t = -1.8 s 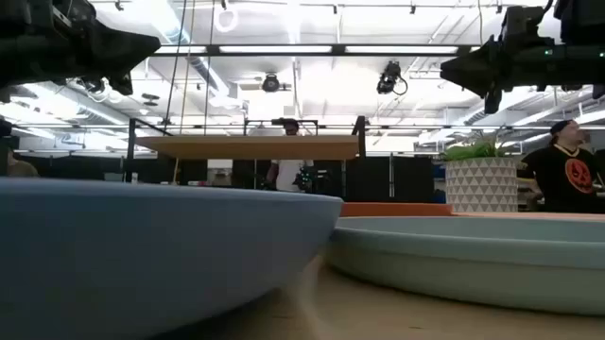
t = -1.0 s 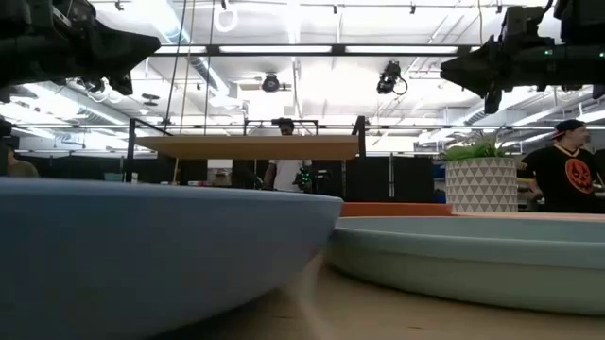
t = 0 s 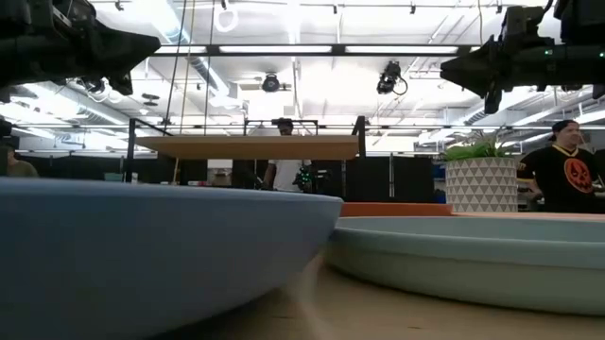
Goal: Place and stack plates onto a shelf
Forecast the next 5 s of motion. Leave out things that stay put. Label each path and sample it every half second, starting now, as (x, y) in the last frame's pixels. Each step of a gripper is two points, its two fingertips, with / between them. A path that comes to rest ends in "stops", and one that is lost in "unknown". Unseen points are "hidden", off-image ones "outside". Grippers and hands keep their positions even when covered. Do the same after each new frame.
robot's left gripper: (160, 44)/(159, 43) (160, 44)/(159, 43) (152, 19)/(151, 18) (174, 62)/(169, 58) (153, 88)/(138, 81) (156, 98)/(136, 91) (143, 96)/(117, 85) (140, 96)/(114, 84) (144, 99)/(120, 90) stops
robot's right gripper: (439, 69)/(439, 75) (439, 69)/(439, 75) (439, 68)/(439, 73) (447, 35)/(447, 40) (417, 45)/(416, 52) (399, 86)/(397, 92) (393, 96)/(392, 101) (408, 153)/(409, 155) (437, 188)/(430, 186) (450, 202)/(431, 194) (451, 231)/(440, 224)

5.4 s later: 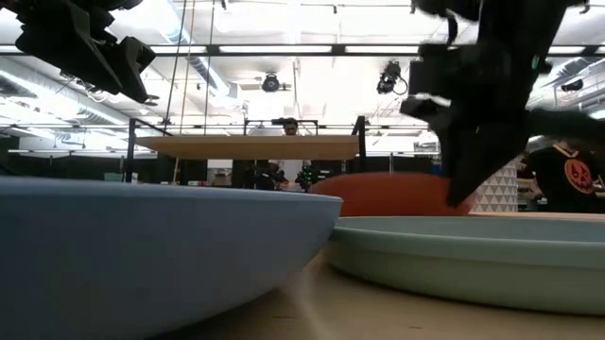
red-orange plate: (391, 198) (358, 121) (304, 74) (293, 103) (299, 123) (301, 127) stops
peach plate: hidden hidden hidden hidden hidden hidden hidden hidden hidden (68, 178) (117, 112)
robot's left gripper: (144, 101)/(120, 93) (150, 96)/(128, 87) (153, 93)/(132, 82) (152, 93)/(132, 82) (152, 93)/(132, 82) (127, 96)/(104, 80) (67, 172)/(48, 171) (50, 205)/(27, 208) (39, 228)/(20, 233) outside (59, 83)/(57, 82)
robot's right gripper: (455, 203)/(452, 202) (426, 108)/(424, 108) (344, 87)/(342, 86) (327, 114)/(325, 113) (331, 124)/(327, 120) (336, 98)/(330, 91) (374, 44)/(371, 43) (398, 68)/(393, 68) (392, 73)/(387, 72) (390, 72)/(385, 71) (384, 104)/(380, 103)

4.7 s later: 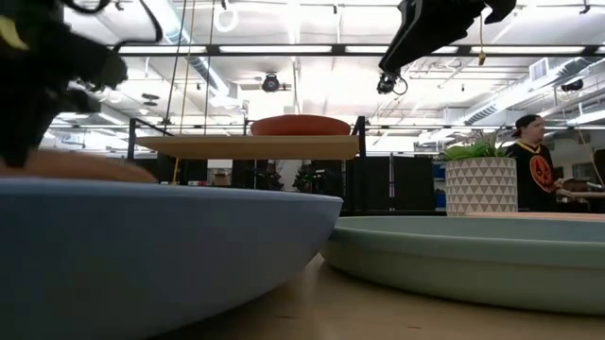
peach plate: (68, 178) (149, 68) (198, 82) (200, 108) (201, 131) stops
dark teal plate: hidden hidden hidden hidden hidden hidden hidden hidden (236, 184) (254, 78) (270, 68)
robot's left gripper: (18, 166)/(17, 165) (116, 37)/(115, 36) (182, 73)/(182, 73) (188, 120)/(187, 120) (190, 126)/(187, 126) (203, 86)/(193, 84) (162, 94)/(144, 85) (146, 99)/(125, 90) stops
robot's right gripper: (387, 71)/(382, 71) (385, 113)/(381, 113) (382, 107)/(378, 108) (381, 105)/(377, 106) (382, 104)/(377, 105) (366, 126)/(359, 125) (325, 171)/(308, 162) (305, 225)/(285, 211) (305, 205)/(304, 204) (323, 88)/(321, 87) (318, 79)/(317, 77)

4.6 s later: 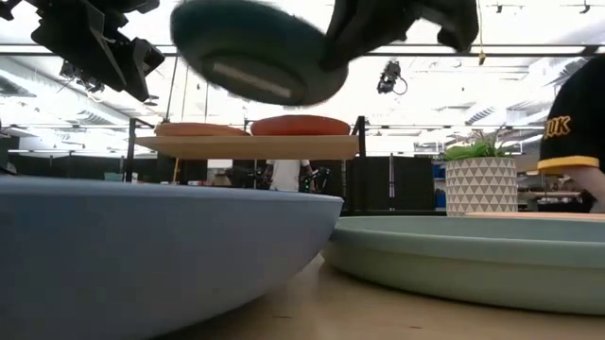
dark teal plate: (259, 52) (273, 72) (286, 92) (300, 112) (300, 123) stops
robot's left gripper: (144, 100)/(124, 90) (146, 99)/(126, 88) (145, 100)/(126, 90) (146, 99)/(127, 89) (96, 99)/(67, 78) (6, 168)/outside outside outside outside outside (162, 73)/(162, 73)
robot's right gripper: (324, 70)/(322, 69) (317, 88)/(315, 86) (318, 95)/(317, 94) (327, 110)/(324, 106) (335, 84)/(329, 80) (361, 93)/(355, 88) (361, 133)/(356, 127) (354, 125)/(349, 120) (353, 125)/(348, 120) (353, 141)/(349, 135) (349, 173)/(346, 167)

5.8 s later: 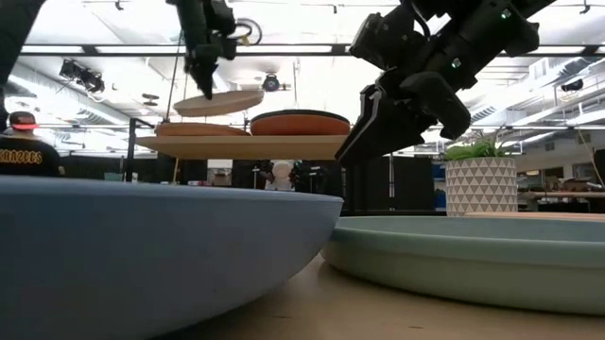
cream plate: (218, 103) (200, 121) (200, 125) stops
light green plate: (496, 262) (496, 262) (496, 262) (496, 262) (496, 262) (496, 262) (496, 262) (470, 244) (428, 199) (380, 123) (358, 84)
robot's left gripper: (208, 100)/(208, 100) (192, 113)/(193, 113) (201, 114)/(203, 113) (228, 76)/(229, 70) (237, 48)/(225, 38) (186, 145)/(169, 138) (171, 178)/(152, 173) (187, 141)/(170, 134) (218, 122)/(198, 130) (257, 91)/(227, 121) (294, 73)/(268, 114)
robot's right gripper: (342, 163)/(339, 159) (340, 158)/(336, 154) (340, 158)/(336, 153) (348, 155)/(345, 149) (399, 136)/(391, 134) (432, 198)/(417, 203) (446, 230)/(430, 232) (420, 232)/(417, 232) (391, 196)/(391, 196) (361, 153)/(361, 154) (344, 130)/(344, 132)

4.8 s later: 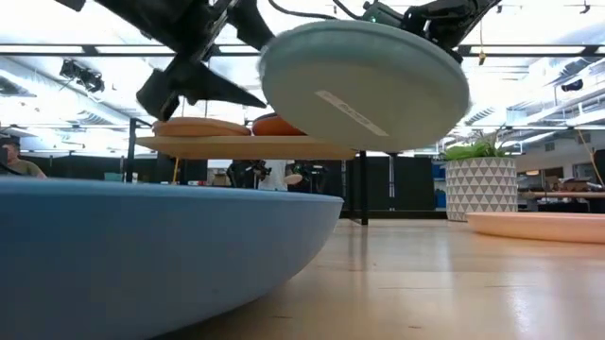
light green plate: (364, 86) (349, 82) (334, 77) (308, 64) (249, 44) (217, 70) (208, 94) (203, 108) (202, 119) stops
robot's left gripper: (290, 67)/(266, 105) (302, 61)/(281, 99) (293, 80)/(288, 87) (272, 95)/(267, 102) (223, 27)/(221, 33) (201, 71)/(200, 74) (197, 93)/(195, 96) (195, 97)/(190, 105) (201, 94)/(193, 100) (232, 71)/(217, 61) (176, 153)/(163, 137)
robot's right gripper: (352, 140)/(352, 142) (335, 122)/(335, 124) (328, 106)/(328, 116) (365, 70)/(363, 87) (387, 84)/(385, 97) (390, 95)/(387, 108) (393, 89)/(389, 103) (393, 89)/(389, 102) (393, 87)/(389, 101) (438, 148)/(436, 157) (422, 137)/(421, 146)

